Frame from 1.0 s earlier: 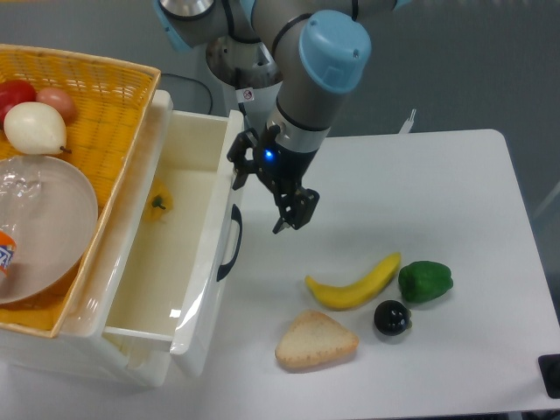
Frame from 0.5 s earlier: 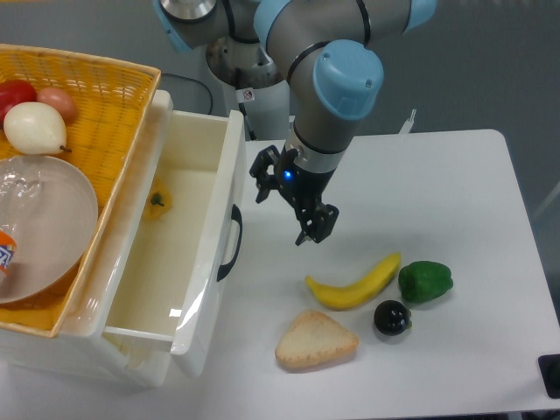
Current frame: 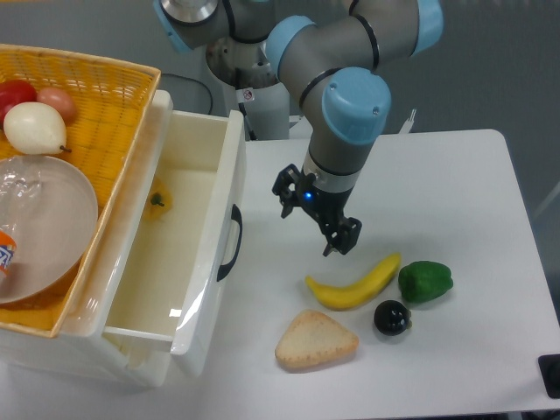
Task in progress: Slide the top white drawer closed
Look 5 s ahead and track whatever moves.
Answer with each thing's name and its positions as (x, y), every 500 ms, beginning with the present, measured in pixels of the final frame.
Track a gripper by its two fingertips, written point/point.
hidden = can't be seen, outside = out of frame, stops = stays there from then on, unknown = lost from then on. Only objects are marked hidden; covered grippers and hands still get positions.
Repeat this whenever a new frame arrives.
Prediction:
white drawer with black handle: (178, 234) (178, 234) (178, 234) (178, 234) (178, 234) (178, 234) (178, 234) (177, 234) (173, 233) (167, 232) (159, 230)
gripper: (326, 252)/(288, 216) (337, 252)/(292, 227) (318, 258)/(270, 239) (312, 261)/(264, 242) (324, 278)/(275, 261) (321, 282)/(272, 265) (315, 287)/(267, 269) (309, 289)/(261, 271) (298, 289)/(251, 269) (293, 286)/(246, 266) (275, 285)/(228, 263)

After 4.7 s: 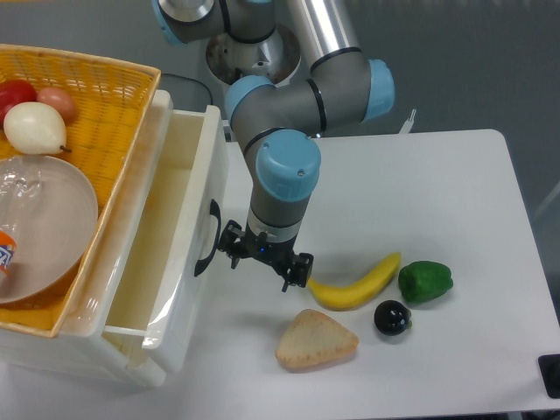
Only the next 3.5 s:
white drawer with black handle: (163, 231) (156, 230) (148, 228) (142, 227) stops
gripper: (283, 286)/(237, 265) (267, 283)/(221, 261) (255, 283)/(210, 259) (250, 282)/(206, 258) (245, 282)/(200, 257) (265, 283)/(219, 259) (328, 273)/(287, 242) (402, 236)/(370, 199)

